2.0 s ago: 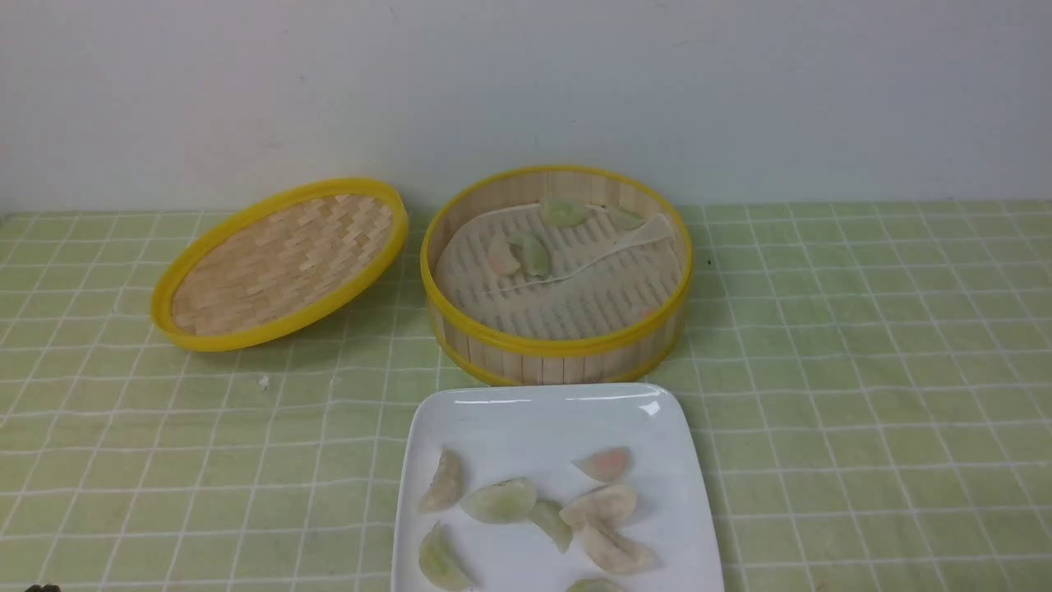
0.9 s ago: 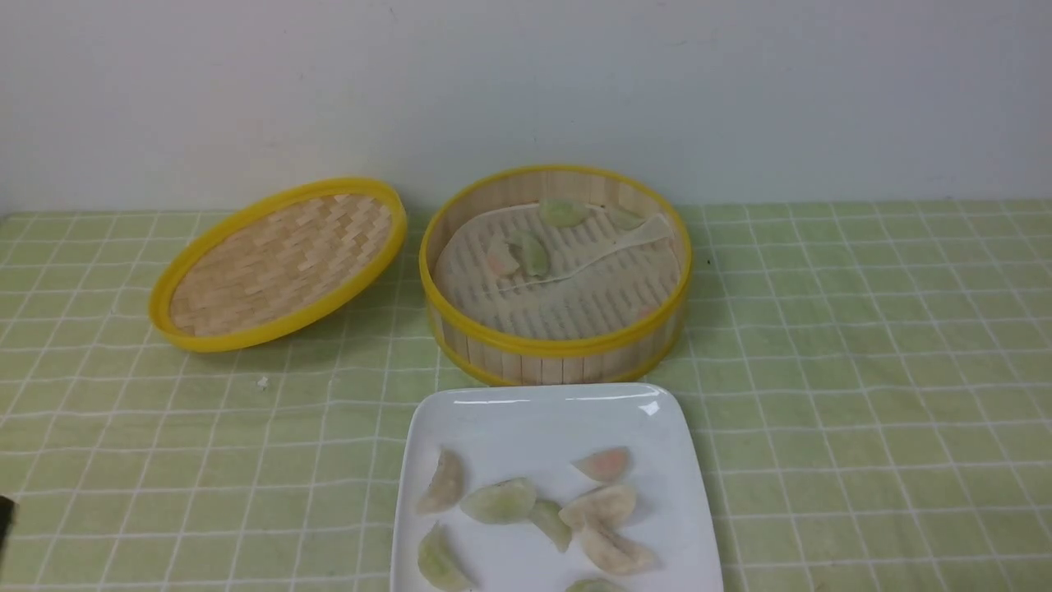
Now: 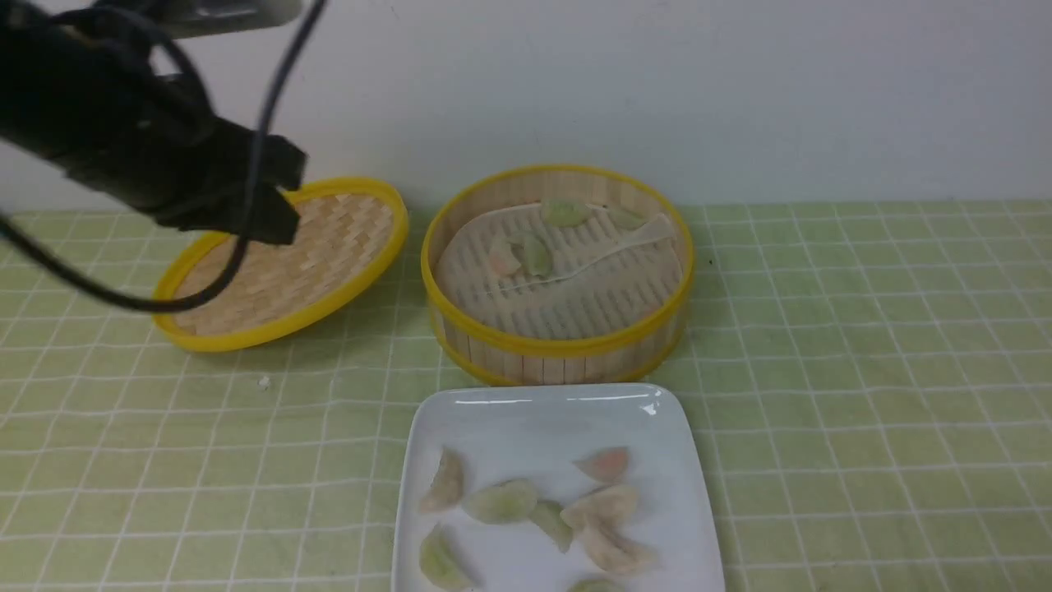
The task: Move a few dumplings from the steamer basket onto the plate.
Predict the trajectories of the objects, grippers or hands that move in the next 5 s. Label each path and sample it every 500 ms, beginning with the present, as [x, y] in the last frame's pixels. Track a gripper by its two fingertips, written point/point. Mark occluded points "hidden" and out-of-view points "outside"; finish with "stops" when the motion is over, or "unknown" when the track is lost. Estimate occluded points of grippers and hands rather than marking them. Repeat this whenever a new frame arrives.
pink dumpling: [501, 257] [501, 257] [501, 257] [500, 258] [496, 276] [491, 346] [487, 417] [488, 459] [514, 455] [524, 454] [524, 454]
green dumpling: [536, 255] [536, 255] [536, 255] [536, 255] hidden hidden hidden [536, 255] hidden hidden [511, 243]
robot's left gripper: [288, 229]/[288, 229] [458, 164]/[458, 164] [477, 202]/[500, 213] [483, 241]/[528, 264] [479, 248]/[510, 264] [477, 207]/[518, 222] [480, 392]/[517, 413] [476, 245]/[544, 266] [481, 199]/[535, 209] [505, 248]/[547, 257] [502, 240]/[518, 244]

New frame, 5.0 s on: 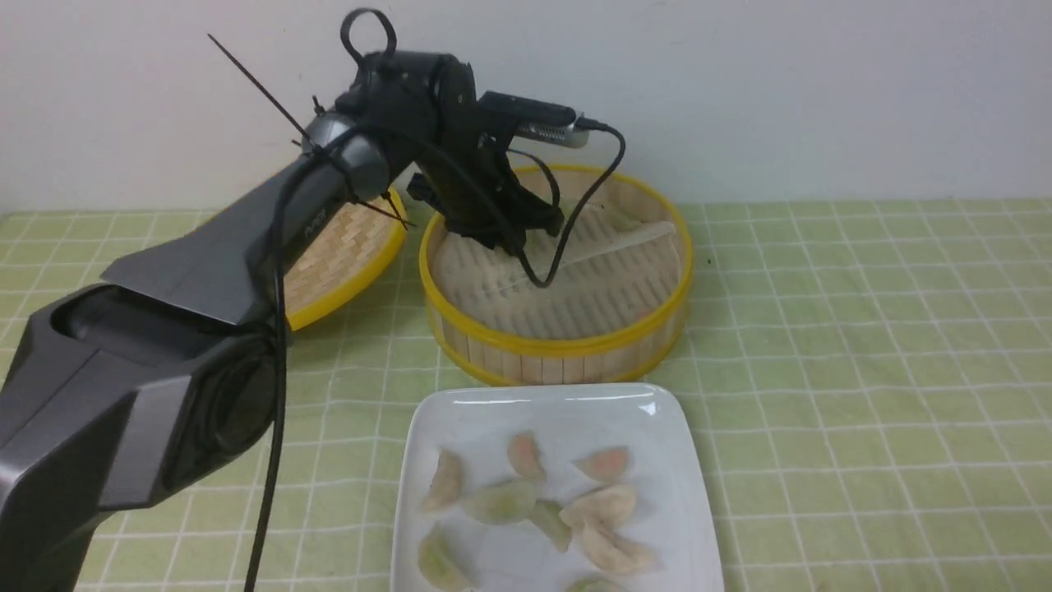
green dumpling: [511, 243] [490, 168] [498, 525] [547, 548] stops
robot's left gripper: [502, 240]/[518, 244] [485, 161]/[505, 166] [487, 510]/[506, 522] [478, 500]/[527, 531] [396, 341]/[396, 341] [101, 396]/[101, 396] outside [54, 544]/[54, 544] outside stops

